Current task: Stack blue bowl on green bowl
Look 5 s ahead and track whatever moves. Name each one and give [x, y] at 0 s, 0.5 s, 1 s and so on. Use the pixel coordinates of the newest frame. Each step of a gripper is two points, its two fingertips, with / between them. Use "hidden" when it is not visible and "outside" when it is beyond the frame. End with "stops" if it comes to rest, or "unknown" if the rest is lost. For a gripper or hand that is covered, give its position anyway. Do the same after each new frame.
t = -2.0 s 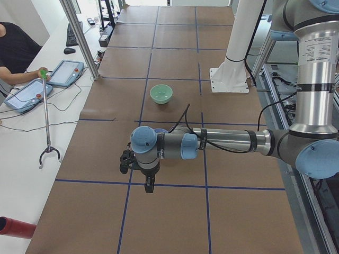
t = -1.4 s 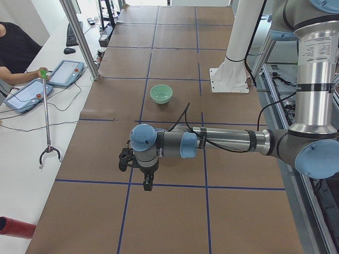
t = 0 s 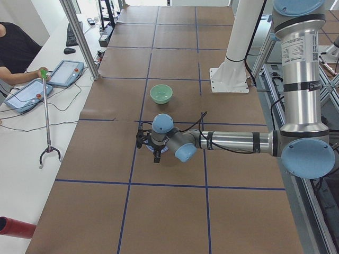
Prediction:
blue bowl: [159, 142] [159, 142] hidden hidden hidden [162, 104] [161, 98] [160, 90] [158, 82] [159, 86] [160, 90]
robot gripper: [156, 162]/[157, 156] [156, 162]/[157, 156] [158, 156]/[159, 151] [160, 149]/[161, 145] [162, 142]/[163, 140] [160, 120]/[161, 117] [161, 109]/[161, 107] [161, 101]/[162, 98] [162, 92]/[162, 90] [162, 95]/[162, 93] [162, 98]/[162, 95]

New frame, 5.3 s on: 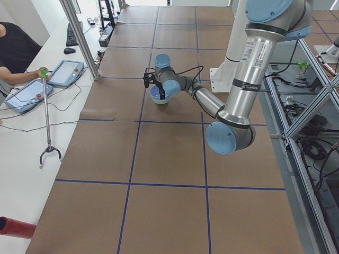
robot gripper: [162, 99]/[162, 97] [151, 102]/[153, 98] [134, 121]/[134, 117] [121, 145]/[119, 140] [136, 175]/[137, 169] [145, 193]/[147, 187] stops

